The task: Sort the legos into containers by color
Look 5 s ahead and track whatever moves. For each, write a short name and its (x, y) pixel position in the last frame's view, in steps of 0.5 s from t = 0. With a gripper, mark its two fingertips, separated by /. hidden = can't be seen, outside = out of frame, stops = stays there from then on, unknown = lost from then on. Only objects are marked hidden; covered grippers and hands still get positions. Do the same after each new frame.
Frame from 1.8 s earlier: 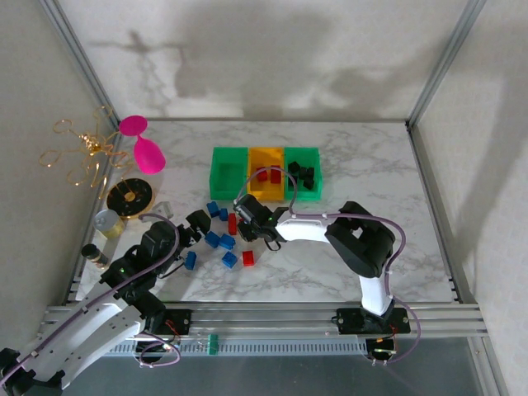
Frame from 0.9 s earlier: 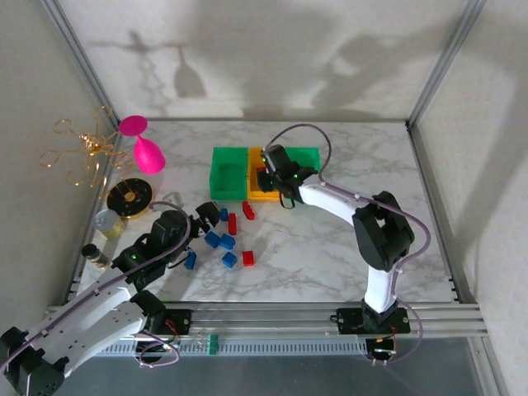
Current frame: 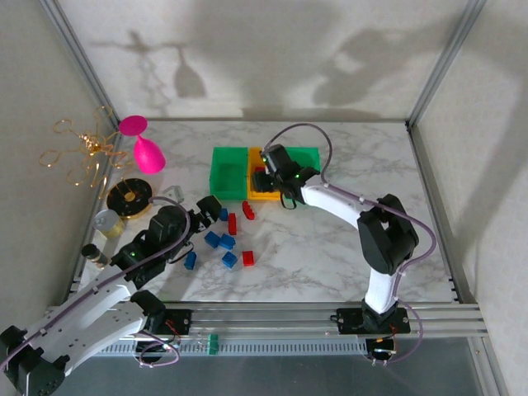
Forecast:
curved red lego brick: (248, 210) hidden hidden (251, 201) (255, 186) (260, 181) hidden hidden hidden hidden (262, 186)
robot's left gripper: (191, 211)/(214, 199) (184, 219)/(206, 206) (181, 223)/(203, 209) (181, 223)/(204, 209) (186, 218)/(209, 205) (196, 209)/(219, 196) (196, 207)/(219, 195) (187, 215)/(209, 203) (180, 224)/(202, 210) (177, 228)/(199, 213) (177, 229)/(200, 214)
robot's right gripper: (258, 180)/(273, 177) (244, 213)/(259, 208) (243, 213)/(253, 210) (247, 212)/(252, 210) (259, 188)/(264, 187) (257, 169)/(267, 167) (259, 170)/(273, 168) (247, 206)/(264, 202) (232, 219)/(250, 215) (223, 222)/(239, 219) (230, 221)/(239, 218)

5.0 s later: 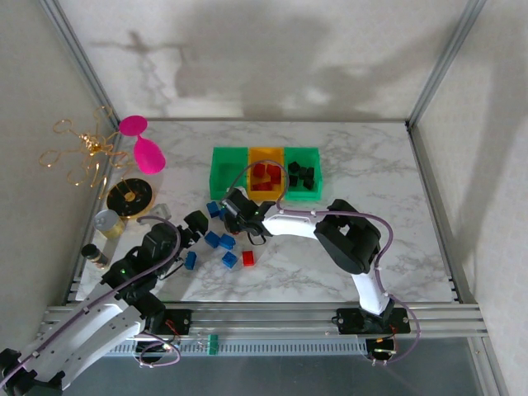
long red lego brick: (232, 224) (241, 204) (249, 185) (258, 166) (259, 166) (260, 167) (261, 167) (261, 167) (261, 167) hidden hidden
robot's left gripper: (178, 229)/(200, 214) (177, 228)/(199, 213) (181, 226)/(203, 212) (189, 219)/(212, 205) (194, 213)/(217, 200) (189, 215)/(211, 202) (181, 228)/(203, 215) (177, 234)/(198, 220) (177, 235)/(199, 220) (178, 234)/(200, 220) (181, 228)/(204, 214)
robot's right gripper: (230, 221)/(239, 218) (231, 220)/(237, 219) (241, 200)/(246, 199) (259, 164)/(265, 163) (260, 166)/(273, 165) (250, 204)/(267, 199) (242, 247)/(261, 239) (244, 260)/(263, 254) (244, 261)/(258, 256) (247, 257)/(255, 255) (254, 203)/(262, 202)

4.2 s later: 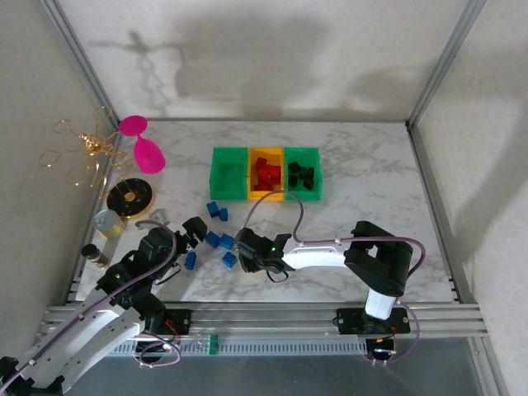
robot's left gripper: (178, 235)/(199, 221) (179, 234)/(201, 219) (185, 222)/(207, 208) (191, 214)/(215, 201) (193, 213)/(216, 200) (197, 232)/(220, 222) (210, 253)/(231, 248) (225, 255)/(246, 256) (224, 250)/(244, 251) (224, 249)/(245, 250) (230, 250)/(244, 251)
robot's right gripper: (246, 260)/(257, 257) (250, 240)/(258, 238) (254, 182)/(262, 181) (257, 164)/(269, 162) (265, 165)/(281, 162) (267, 216)/(287, 211) (272, 244)/(293, 239) stops

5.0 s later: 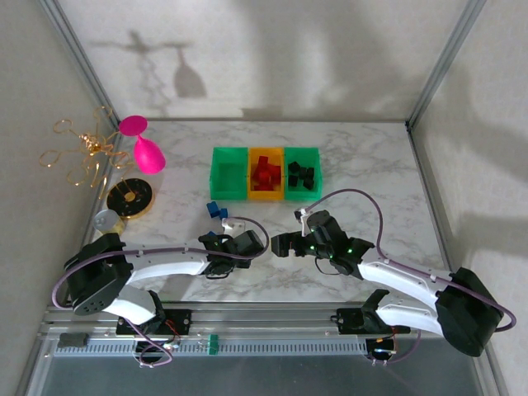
robot's left gripper: (230, 250)/(244, 251) (230, 247)/(242, 248) (223, 200)/(236, 198) (222, 169)/(234, 166) (221, 164)/(237, 161) (210, 194)/(227, 191) (203, 226)/(222, 222) (202, 235)/(219, 230) (197, 239)/(212, 235) (200, 241)/(210, 238) (210, 211)/(219, 209)
robot's right gripper: (272, 242)/(295, 237) (273, 240)/(296, 236) (272, 215)/(296, 214) (273, 209)/(296, 210) (274, 208)/(297, 208) (265, 227)/(288, 223) (260, 238)/(282, 234) (259, 241)/(282, 238) (259, 242)/(282, 240) (259, 242)/(281, 239) (265, 224)/(287, 225)

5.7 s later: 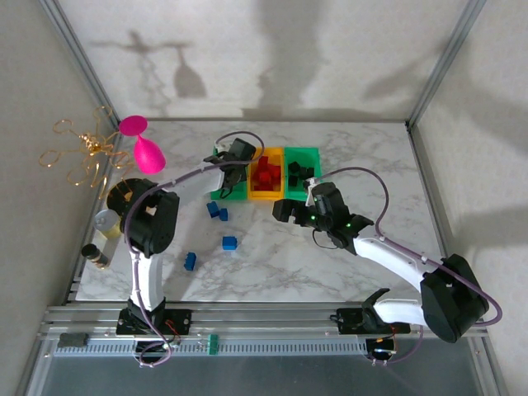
blue lego brick: (229, 243) (229, 243) (229, 243) (229, 243) (229, 243) hidden hidden hidden (238, 173) stops
robot's left gripper: (223, 172)/(232, 171) (218, 168)/(232, 166) (208, 195)/(223, 192) (213, 225)/(231, 222) (216, 237)/(237, 234) (223, 240)/(237, 239) (223, 220)/(235, 219) (222, 167)/(234, 165) (227, 160)/(240, 158) (223, 156)/(239, 154) (201, 187)/(217, 183)
robot's right gripper: (275, 208)/(298, 211) (276, 208)/(299, 210) (274, 216)/(297, 215) (269, 240)/(291, 238) (267, 239)/(289, 239) (268, 239)/(290, 239) (271, 228)/(292, 230) (278, 209)/(299, 213) (284, 206)/(305, 211) (283, 208)/(304, 212) (270, 225)/(292, 224)

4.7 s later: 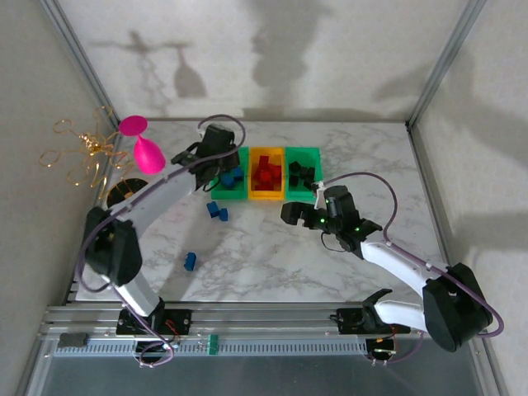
blue lego brick: (213, 209) (213, 209) hidden hidden hidden hidden hidden hidden hidden hidden (225, 183)
robot's left gripper: (215, 157)/(231, 153) (198, 202)/(214, 197) (204, 211)/(220, 204) (206, 210)/(218, 205) (204, 210)/(214, 206) (199, 212)/(212, 207) (206, 209)/(219, 205) (207, 208)/(216, 206) (203, 192)/(213, 189) (221, 169)/(231, 167) (221, 164)/(234, 162)
robot's right gripper: (282, 211)/(303, 214) (264, 231)/(286, 230) (262, 230)/(284, 229) (263, 229)/(285, 228) (263, 229)/(286, 228) (261, 223)/(282, 222) (262, 221)/(284, 221) (263, 220)/(284, 220) (266, 216)/(288, 216) (274, 207)/(296, 209) (276, 207)/(298, 209)

